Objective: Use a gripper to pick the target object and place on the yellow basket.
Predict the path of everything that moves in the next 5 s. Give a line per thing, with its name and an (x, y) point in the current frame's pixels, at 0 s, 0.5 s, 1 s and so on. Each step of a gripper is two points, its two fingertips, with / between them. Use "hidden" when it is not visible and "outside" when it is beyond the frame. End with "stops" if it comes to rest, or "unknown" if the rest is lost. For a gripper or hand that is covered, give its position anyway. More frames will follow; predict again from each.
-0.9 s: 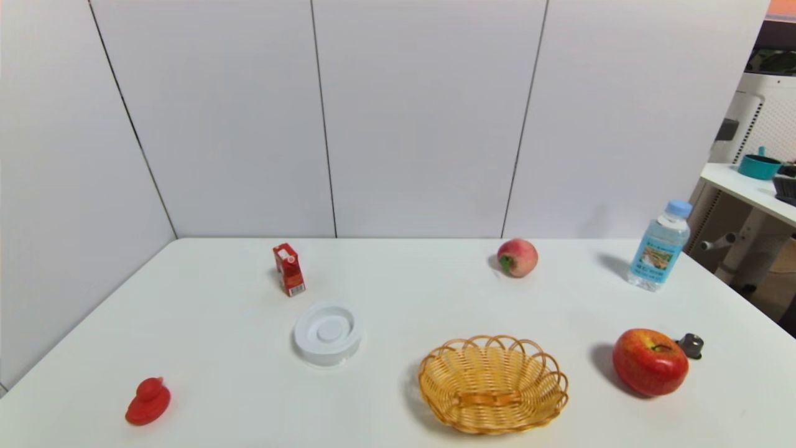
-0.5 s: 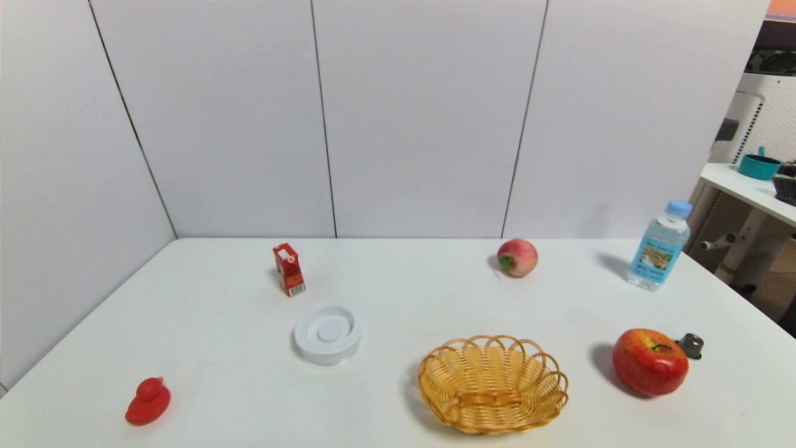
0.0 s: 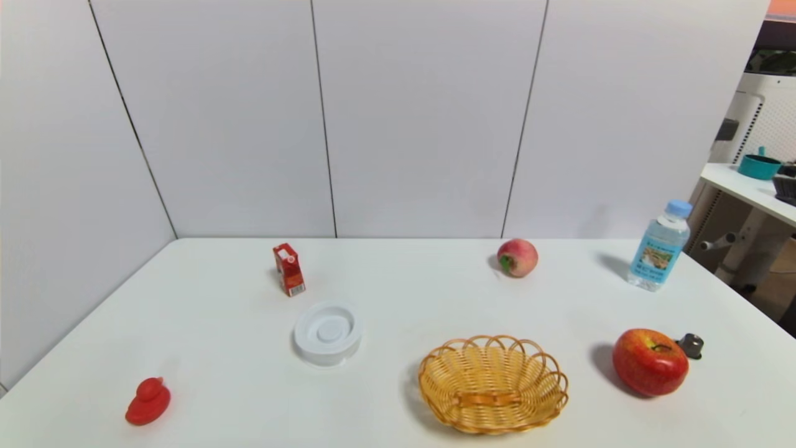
white round lid: (328, 333) (328, 333) (328, 333) (328, 333) (328, 333) (328, 333) (328, 333) (328, 333) (331, 330) (335, 326) (340, 321)
robot's left gripper: outside outside outside/(5, 391) outside/(71, 196) (232, 166)/(294, 207) (316, 261)/(357, 303) (314, 290)/(353, 330) (312, 306)/(350, 349) (315, 313)/(351, 357) (318, 316)/(354, 359) (329, 323)/(346, 343)

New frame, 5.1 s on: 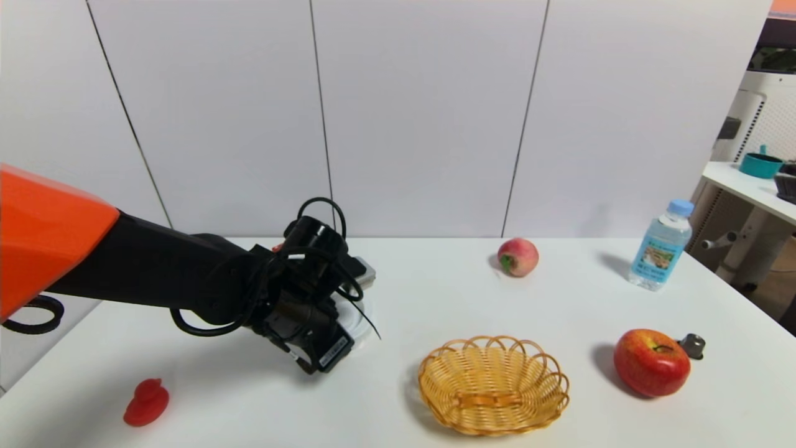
white round lid: (340, 320) (348, 275) (405, 241) (440, 285) (474, 330) (491, 354) stops
robot's left gripper: (332, 324)/(345, 339) (358, 283)/(361, 287) (431, 251)/(434, 254) (500, 310)/(503, 315) (504, 346)/(508, 353) (495, 325)/(525, 371) (473, 241)/(523, 299) (249, 114)/(315, 151) outside/(86, 236) outside/(66, 439) outside

